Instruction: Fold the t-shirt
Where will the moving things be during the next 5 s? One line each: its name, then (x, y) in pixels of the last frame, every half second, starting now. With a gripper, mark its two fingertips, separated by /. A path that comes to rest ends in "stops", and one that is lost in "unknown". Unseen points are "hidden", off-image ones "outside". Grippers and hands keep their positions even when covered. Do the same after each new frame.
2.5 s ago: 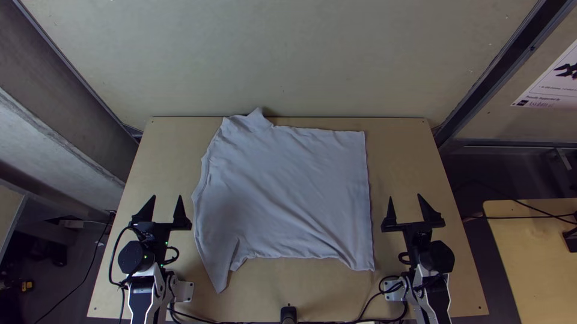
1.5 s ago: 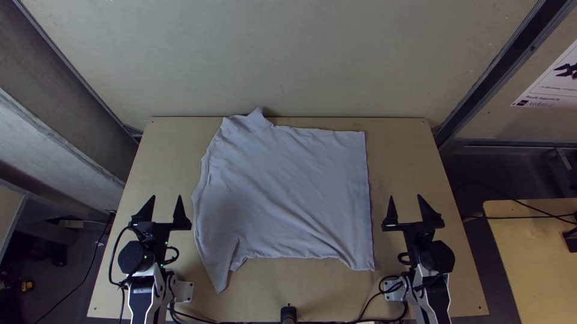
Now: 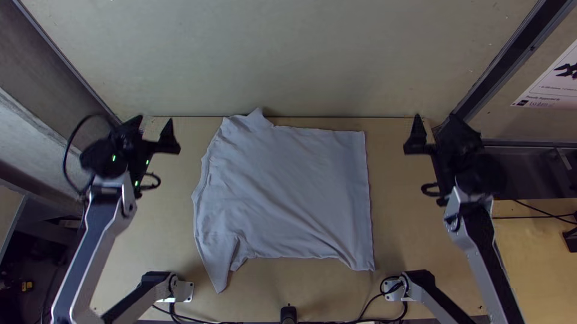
robot's left gripper: (141, 112)/(175, 117) (173, 84)/(201, 89) (196, 88)/(220, 92) (215, 102)/(235, 106) (223, 110)/(242, 115) (224, 116)/(243, 121) (220, 115)/(240, 119) (220, 111)/(239, 114) (218, 112)/(237, 115) (217, 119)/(236, 122) (218, 120)/(237, 123)
robot's right gripper: (412, 110)/(449, 109) (381, 88)/(411, 89) (365, 95)/(390, 100) (359, 106)/(381, 113) (356, 114)/(378, 121) (354, 119)/(375, 125) (353, 121)/(374, 127) (351, 129)/(370, 136) stops

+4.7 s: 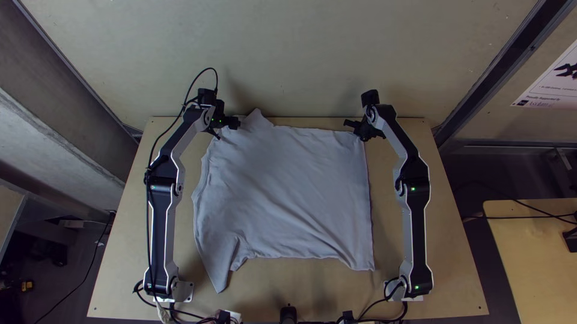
light grey t-shirt: (280, 194) (280, 194) (281, 193) (281, 195) (281, 198) (281, 202) (280, 206) (280, 211) stops
robot's left gripper: (218, 120)/(237, 123) (218, 120)/(237, 122) (212, 113)/(232, 115) (207, 122)/(228, 123) (200, 127)/(222, 128) (211, 142)/(211, 142) (205, 157)/(205, 157) (207, 174)/(207, 174) (185, 170)/(208, 171) (172, 173)/(198, 174) (188, 220)/(212, 229)
robot's right gripper: (350, 131)/(369, 138) (350, 131)/(369, 137) (351, 123)/(371, 129) (353, 120)/(373, 126) (355, 126)/(377, 131) (358, 137)/(380, 141) (356, 155)/(379, 158) (356, 169)/(379, 171) (367, 168)/(391, 171) (376, 186)/(405, 189) (373, 213)/(402, 211)

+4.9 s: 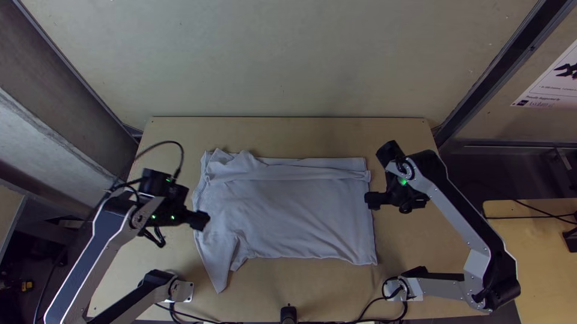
light grey t-shirt: (279, 212) (279, 212) (279, 212) (279, 212) (279, 212) (280, 211) (281, 210) (281, 208) (281, 204) (281, 196) (279, 186)
robot's left gripper: (186, 212)/(210, 219) (187, 238)/(211, 250) (191, 250)/(213, 264) (193, 256)/(215, 269) (200, 260)/(222, 273) (202, 242)/(224, 250) (197, 234)/(219, 241) (193, 234)/(215, 241) (183, 228)/(203, 232) (189, 220)/(189, 220) (192, 192)/(192, 192)
robot's right gripper: (374, 209)/(403, 208) (373, 218)/(402, 216) (374, 220)/(403, 217) (377, 220)/(406, 218) (372, 241)/(399, 238) (364, 261)/(390, 256) (359, 267)/(384, 263) (357, 265)/(382, 261) (362, 256)/(387, 253) (360, 231)/(384, 229) (356, 200)/(381, 198)

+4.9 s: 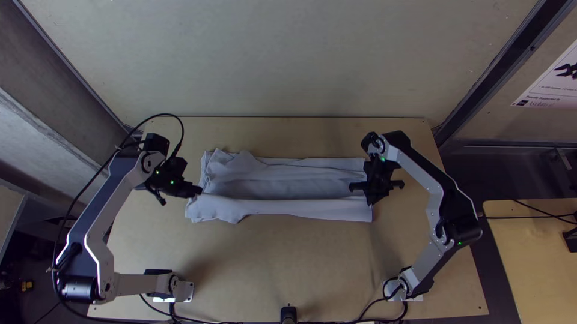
robot's left gripper: (191, 196)/(191, 196) (194, 180)/(194, 180) (200, 165)/(200, 165) (197, 155)/(218, 160) (201, 159)/(221, 166) (189, 155)/(208, 154) (185, 171)/(195, 163) (189, 180)/(197, 169) (198, 179)/(205, 169) (224, 176)/(236, 170) (221, 178)/(239, 176)
robot's right gripper: (357, 207)/(382, 205) (355, 186)/(379, 184) (354, 177)/(377, 175) (351, 178)/(374, 176) (355, 175)/(377, 174) (374, 144)/(400, 148) (390, 132)/(418, 138) (387, 140)/(415, 145) stops

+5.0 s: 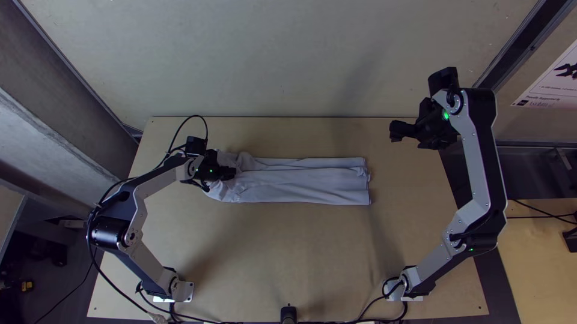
light grey t-shirt: (285, 179) (236, 176) (200, 174) (207, 174) (223, 175) (234, 177) (246, 184) stops
robot's left gripper: (221, 178)/(239, 176) (174, 171)/(196, 170) (130, 163)/(155, 167) (144, 147)/(170, 159) (180, 144)/(204, 158) (220, 154)/(242, 166) (280, 169)/(300, 170) (266, 160)/(288, 162) (201, 118)/(227, 120) (135, 101)/(171, 104) (94, 146)/(135, 145)
robot's right gripper: (389, 140)/(418, 146) (389, 135)/(418, 141) (389, 135)/(417, 141) (391, 134)/(419, 141) (396, 136)/(424, 143) (401, 140)/(429, 148) (399, 153)/(426, 160) (404, 138)/(432, 143) (427, 101)/(461, 103) (460, 83)/(504, 86) (460, 142)/(507, 145)

